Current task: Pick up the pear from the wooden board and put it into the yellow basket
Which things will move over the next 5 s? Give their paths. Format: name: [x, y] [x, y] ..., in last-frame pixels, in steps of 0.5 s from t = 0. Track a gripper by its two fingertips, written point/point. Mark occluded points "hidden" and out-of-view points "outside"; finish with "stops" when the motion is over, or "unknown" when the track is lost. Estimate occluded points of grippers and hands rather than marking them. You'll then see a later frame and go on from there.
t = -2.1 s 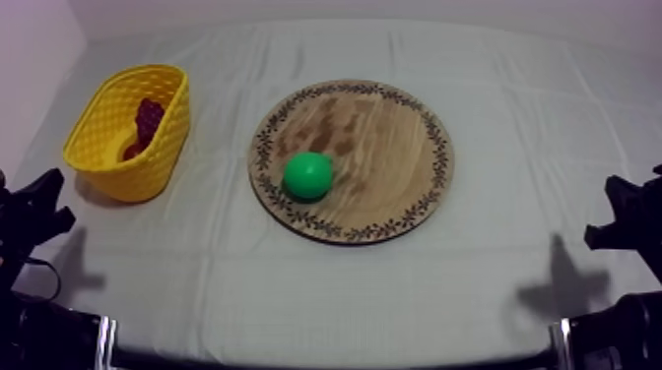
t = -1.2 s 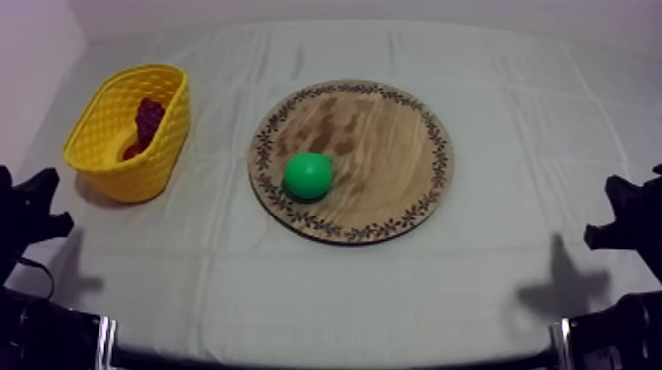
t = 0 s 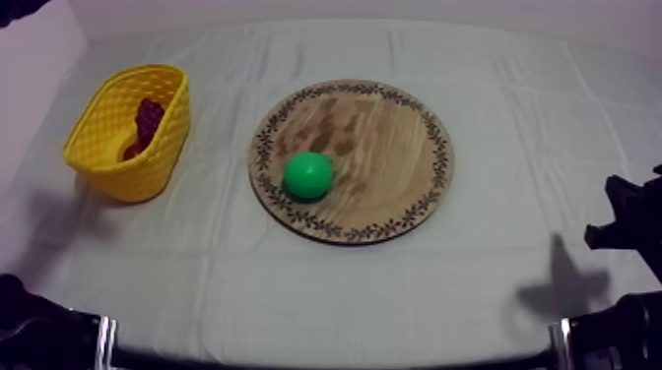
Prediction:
robot's left gripper: outside outside [237, 49]/[237, 49] [246, 86]/[246, 86] [228, 85]/[252, 98] [203, 94]/[268, 132] [226, 111]/[291, 146] [255, 136]/[313, 169] [277, 152]/[330, 185] [285, 161]/[332, 190] [289, 157]/[328, 182]

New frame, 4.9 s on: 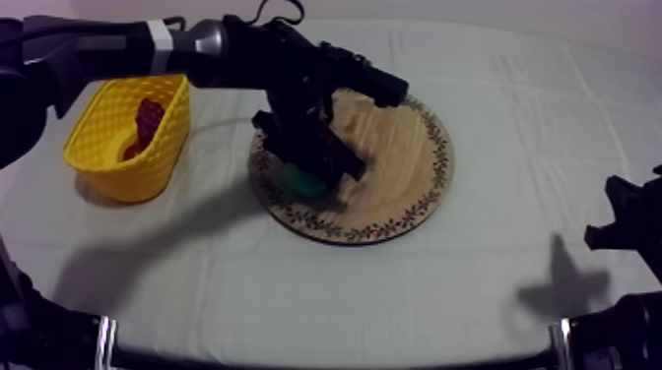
green pear: [307, 173] [263, 142] [156, 111] [111, 87] [109, 112] [114, 142] [132, 149] stops
robot's left gripper: [291, 160]/[329, 185] [250, 130]/[289, 153] [139, 102]/[178, 123] [100, 89]/[143, 92] [97, 114]/[138, 119] [83, 121]/[136, 122] [66, 98]/[125, 90] [47, 69]/[57, 65] [22, 114]/[22, 113] [43, 165]/[43, 165] [52, 174]/[52, 174]

